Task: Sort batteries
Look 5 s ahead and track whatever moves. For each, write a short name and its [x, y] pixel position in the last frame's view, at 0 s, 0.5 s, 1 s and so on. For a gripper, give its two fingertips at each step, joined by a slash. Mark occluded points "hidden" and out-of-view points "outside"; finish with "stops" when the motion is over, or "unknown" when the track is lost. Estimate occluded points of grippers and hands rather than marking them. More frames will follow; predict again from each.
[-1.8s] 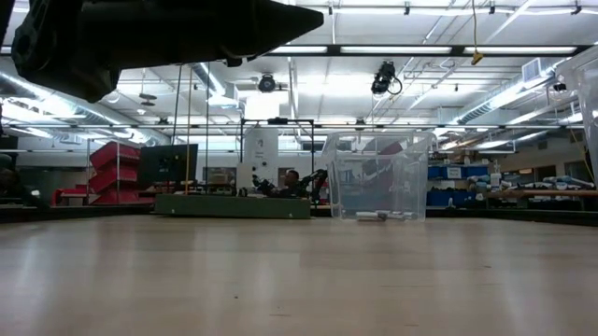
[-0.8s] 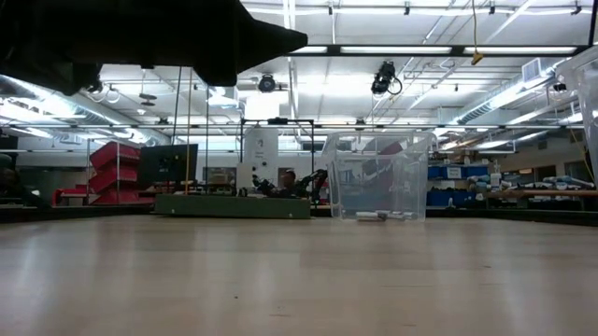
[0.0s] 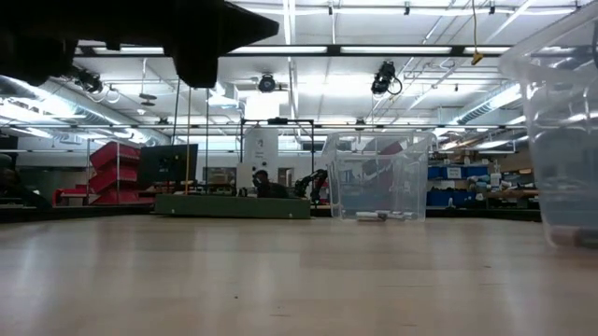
clear bin with black-and-copper batteries: [581, 135] [563, 133] [559, 133] [559, 133] [551, 133] [512, 137] [481, 140] [458, 142] [458, 142] [426, 138] [394, 134]
robot's left gripper: [276, 26]/[276, 26] [250, 15]/[250, 15] outside outside outside [266, 22]/[266, 22] [247, 30]/[247, 30] [245, 33]/[245, 33] [263, 5]/[263, 5] stops
robot's right gripper: outside outside [577, 108]/[577, 108] [585, 7]/[585, 7] [530, 97]/[530, 97] [452, 113]/[452, 113] [378, 115]/[378, 115] [376, 91]/[376, 91] [511, 93]/[511, 93] [571, 109]/[571, 109] [508, 161]/[508, 161]

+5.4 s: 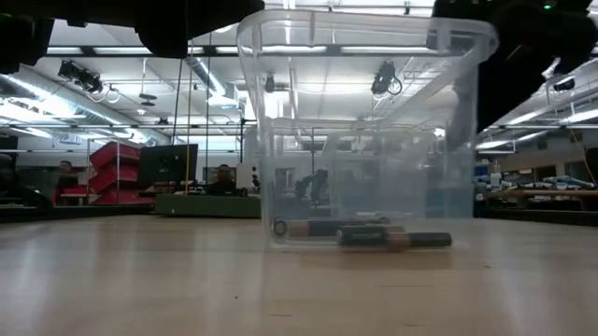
clear bin with black-and-copper batteries: [368, 131] [307, 141] [293, 145] [293, 145] [293, 145] [293, 145] [289, 144] stops
clear bin with silver batteries: [378, 175] [378, 175] [378, 175] [378, 175] [378, 175] [378, 175] [382, 175] [384, 175] [388, 174] [401, 172] [424, 168]
robot's left gripper: [261, 5]/[261, 5] [260, 9]/[260, 9] [253, 22]/[253, 22] [250, 26]/[250, 26] stops
robot's right gripper: [446, 154]/[446, 154] [378, 153]/[378, 153] [392, 127]/[392, 127] [384, 106]/[384, 106] [373, 131]/[373, 131] [379, 137]/[379, 137] [397, 144]/[397, 144] [418, 145]/[418, 145] [415, 141]/[415, 141] [427, 138]/[427, 138] [446, 128]/[446, 128]

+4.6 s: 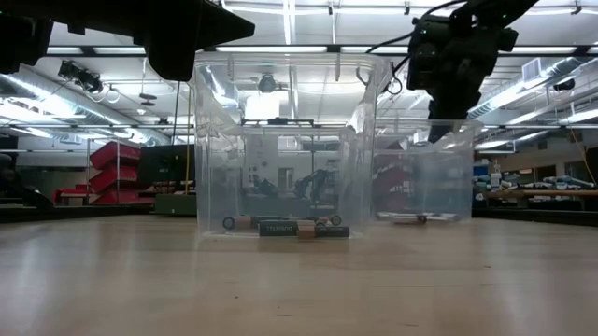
clear bin with black-and-copper batteries: [286, 144] [286, 144] [286, 144] [286, 144] [286, 144] [286, 144] [286, 144] [286, 144] [283, 144] [271, 143] [267, 143]
clear bin with silver batteries: [404, 172] [429, 167] [469, 158] [501, 150] [501, 150] [500, 150] [497, 150] [492, 150] [474, 151] [460, 151] [454, 152]
robot's left gripper: [251, 27]/[251, 27] [251, 27]/[251, 27] [244, 38]/[244, 38] [232, 46]/[232, 46] [227, 27]/[227, 27] [227, 29]/[227, 29] [230, 28]/[231, 28] [232, 26]/[232, 26] [228, 31]/[229, 32] [223, 43]/[223, 43] [233, 31]/[233, 31]
robot's right gripper: [430, 137]/[430, 137] [452, 126]/[452, 126] [498, 106]/[498, 106] [545, 94]/[545, 94] [544, 36]/[544, 36] outside [586, 117]/[586, 117] [554, 131]/[554, 131] [522, 139]/[522, 139] [486, 135]/[486, 135] [510, 140]/[510, 140]

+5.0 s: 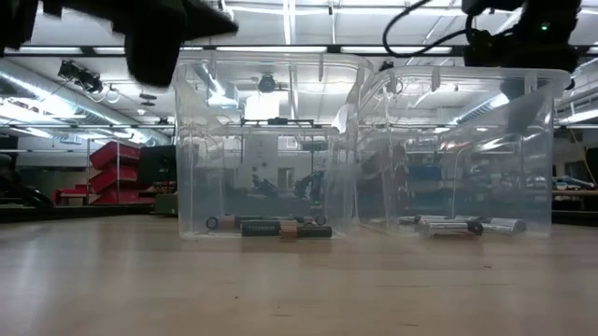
clear bin with black-and-copper batteries: [267, 143] [267, 143] [267, 143] [267, 143] [267, 143] [270, 143] [286, 143] [327, 145] [363, 147] [376, 149] [377, 149]
clear bin with silver batteries: [454, 152] [454, 152] [454, 152] [454, 152] [454, 152] [457, 152] [469, 152] [499, 152] [522, 153] [530, 154] [531, 154]
robot's left gripper: [233, 31]/[233, 31] outside outside outside [163, 125]/[163, 125] [193, 149]/[193, 149] [219, 161]/[219, 161] [244, 170]/[244, 170] [287, 177]/[287, 177] [290, 167]/[290, 167] [262, 77]/[262, 77]
robot's right gripper: [510, 140]/[510, 140] [521, 135]/[521, 135] [508, 132]/[508, 132] [502, 131]/[502, 131] [500, 130]/[500, 130] [494, 118]/[494, 118] [482, 80]/[482, 80] [488, 16]/[488, 16] outside [554, 32]/[554, 32] [543, 35]/[543, 35]

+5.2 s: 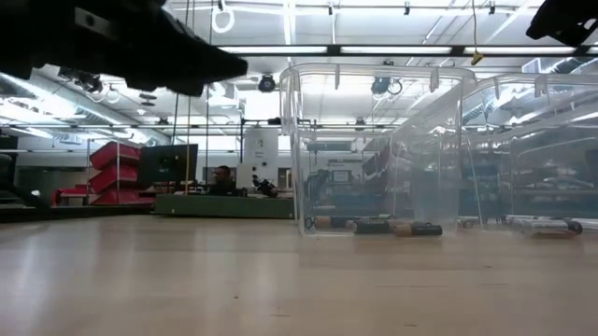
clear bin with black-and-copper batteries: [377, 149] [377, 149] [377, 150] [377, 152] [377, 152] [372, 159] [363, 166] [355, 170] stops
clear bin with silver batteries: [531, 154] [531, 154] [531, 154] [531, 154] [531, 154] [526, 155] [522, 156] [521, 157] [521, 157] [520, 159] [512, 165]
robot's left gripper: [247, 66]/[247, 66] [262, 129]/[262, 129] [285, 131]/[285, 131] [270, 170]/[270, 170] [303, 147]/[303, 147] [313, 160]/[313, 160] [310, 179]/[310, 179] [305, 181]/[305, 181] [309, 181]/[309, 181] [312, 171]/[312, 171] [296, 179]/[296, 179]
robot's right gripper: [537, 35]/[537, 35] [516, 34]/[516, 34] [513, 35]/[513, 35] [516, 36]/[516, 36] [502, 38]/[502, 38] [500, 38]/[500, 38] [500, 39]/[500, 39] [492, 43]/[492, 43] [573, 15]/[573, 15] outside [577, 109]/[577, 109]

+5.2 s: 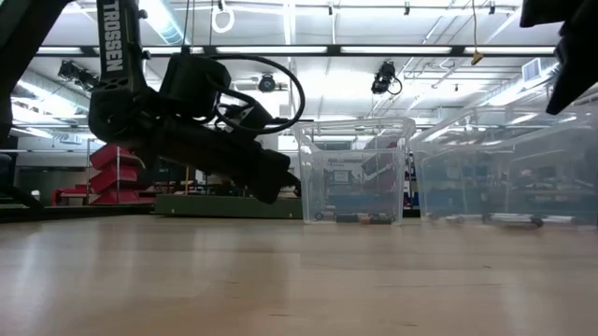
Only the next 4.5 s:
clear bin with black-and-copper batteries: [353, 171] [369, 171] [374, 171] [380, 171] stops
clear bin with silver batteries: [508, 168] [488, 172] [480, 173] [488, 173] stops
robot's left gripper: [295, 180]/[295, 180] [313, 175]/[313, 175] [318, 190]/[318, 190] [323, 190]/[323, 190] [288, 172]/[288, 172] [301, 73]/[301, 73] [268, 17]/[268, 17] [233, 49]/[233, 49] [239, 76]/[239, 76] [233, 85]/[233, 85]
robot's right gripper: [556, 112]/[556, 112] [525, 118]/[525, 118] [503, 120]/[503, 120] [509, 120]/[509, 120] [470, 71]/[470, 71] outside outside [356, 22]/[356, 22] [374, 62]/[374, 62] [384, 69]/[384, 69]

